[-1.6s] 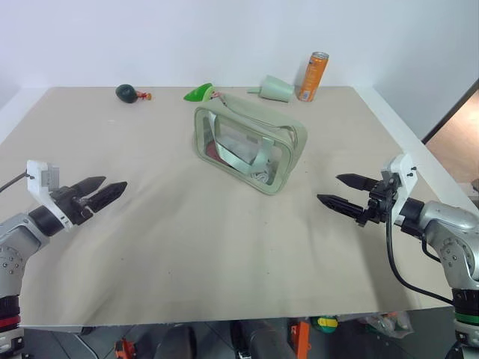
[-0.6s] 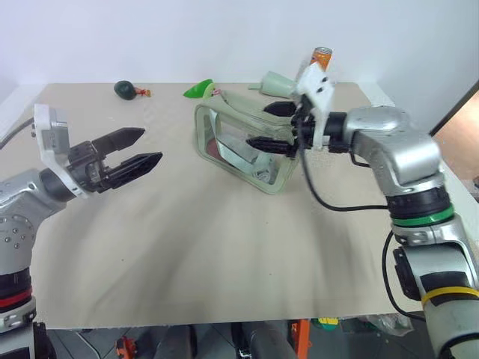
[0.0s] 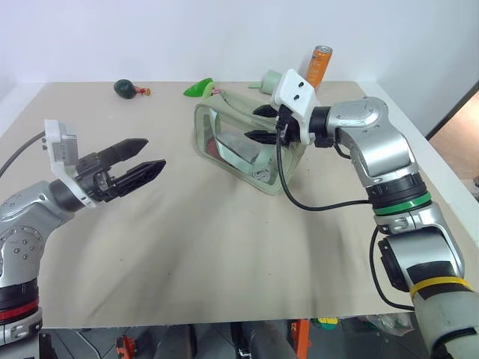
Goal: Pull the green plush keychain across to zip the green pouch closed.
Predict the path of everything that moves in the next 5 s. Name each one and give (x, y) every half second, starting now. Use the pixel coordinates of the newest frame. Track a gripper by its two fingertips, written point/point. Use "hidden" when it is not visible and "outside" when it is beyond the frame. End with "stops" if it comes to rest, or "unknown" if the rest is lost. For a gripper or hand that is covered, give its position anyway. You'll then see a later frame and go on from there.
green zip pouch with clear window: (250, 142) (248, 148) (247, 154) (245, 154) (245, 154) (245, 154) (241, 156) (241, 161) (241, 179) (225, 197) (221, 209)
green plush ring keychain: (208, 100) (201, 105) (194, 110) (194, 113) (194, 113) (194, 113) (192, 115) (190, 122) (177, 148) (156, 164) (152, 181)
left gripper: (148, 140)/(166, 161) (147, 140)/(165, 160) (146, 139)/(164, 159) (117, 129)/(135, 140) (147, 147)/(164, 165) (155, 151)/(171, 172) (153, 152)/(168, 172) (137, 153)/(153, 168) (116, 154)/(131, 163) (122, 155)/(136, 164) (125, 155)/(138, 164)
right gripper: (252, 112)/(244, 134) (255, 110)/(250, 125) (257, 109)/(256, 116) (259, 111)/(257, 120) (248, 135)/(245, 161) (252, 128)/(249, 153) (255, 142)/(250, 161) (261, 154)/(255, 163) (265, 175)/(260, 186) (254, 185)/(249, 198) (249, 193)/(245, 206)

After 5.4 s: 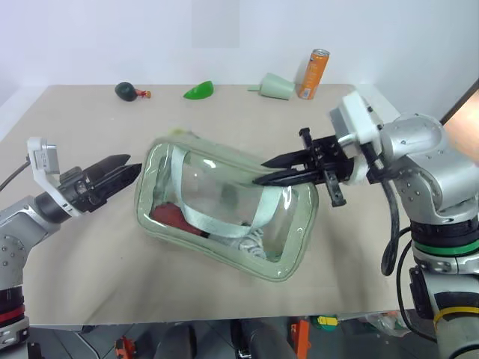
green zip pouch with clear window: (227, 206) (233, 191) (215, 192) (204, 200) stops
green plush ring keychain: (180, 146) hidden (143, 159) (136, 170) stops
left gripper: (130, 156)/(142, 164) (132, 156)/(144, 165) (131, 159)/(144, 168) (131, 159)/(144, 168) (130, 159)/(143, 168) (120, 167)/(130, 178) (128, 177)/(136, 209) (135, 183)/(143, 217) (132, 181)/(141, 211) (125, 175)/(136, 197) (122, 171)/(138, 176)
right gripper: (261, 165)/(252, 182) (253, 150)/(249, 162) (233, 173)/(232, 183) (219, 192)/(225, 208) (227, 154)/(235, 203) (275, 162)/(283, 210) (267, 177)/(272, 220) (267, 179)/(272, 224) (265, 194)/(265, 216) (266, 199)/(260, 209) (266, 198)/(260, 209)

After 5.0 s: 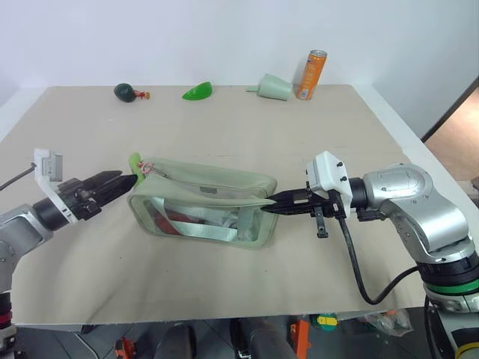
green zip pouch with clear window: (204, 203) (204, 203) (204, 203) (204, 203) (204, 203) (204, 203) (204, 203) (209, 204) (214, 204) stops
green plush ring keychain: (137, 173) (134, 174) (150, 142) (169, 173) (180, 178) (180, 178) (179, 178) (181, 178) (184, 179) stops
left gripper: (122, 171)/(138, 176) (128, 171)/(132, 174) (143, 129)/(147, 133) (164, 158)/(169, 165) (158, 150)/(166, 161) (126, 205)/(133, 217) (135, 193)/(144, 204) (142, 195)/(150, 202) (148, 197)/(155, 201) stops
right gripper: (266, 198)/(260, 209) (266, 198)/(260, 209) (266, 198)/(260, 209) (265, 197)/(259, 207) (265, 197)/(259, 206) (264, 196)/(258, 206) (264, 196)/(258, 206) (265, 188)/(261, 211) (270, 160)/(266, 200) (243, 121)/(237, 167) (204, 151)/(212, 197)

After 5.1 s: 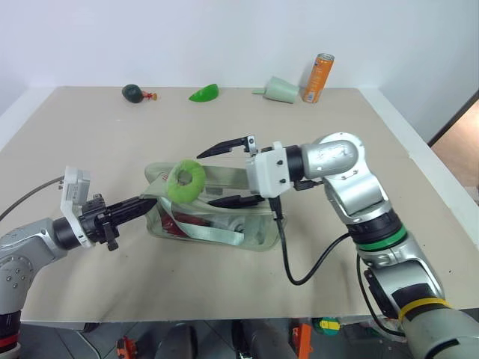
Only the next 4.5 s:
green zip pouch with clear window: (215, 206) (215, 206) (215, 205) (217, 202) (223, 193) (229, 199) (225, 201) (223, 202) (224, 198) (225, 196)
green plush ring keychain: (186, 182) (184, 180) (185, 171) (209, 158) (288, 142) (311, 174) hidden hidden hidden hidden
left gripper: (151, 197)/(158, 200) (150, 197)/(156, 200) (150, 196)/(157, 200) (152, 196)/(159, 200) (160, 197)/(167, 200) (168, 202)/(176, 206) (165, 201)/(172, 204) (161, 199)/(169, 202) (157, 197)/(167, 201) (153, 194)/(168, 202)
right gripper: (196, 157)/(207, 203) (180, 153)/(192, 194) (188, 161)/(193, 181) (216, 156)/(217, 164) (294, 140)/(295, 149) (314, 175)/(312, 182) (298, 192)/(297, 199) (287, 204)/(284, 217) (295, 194)/(284, 228) (308, 178)/(296, 207)

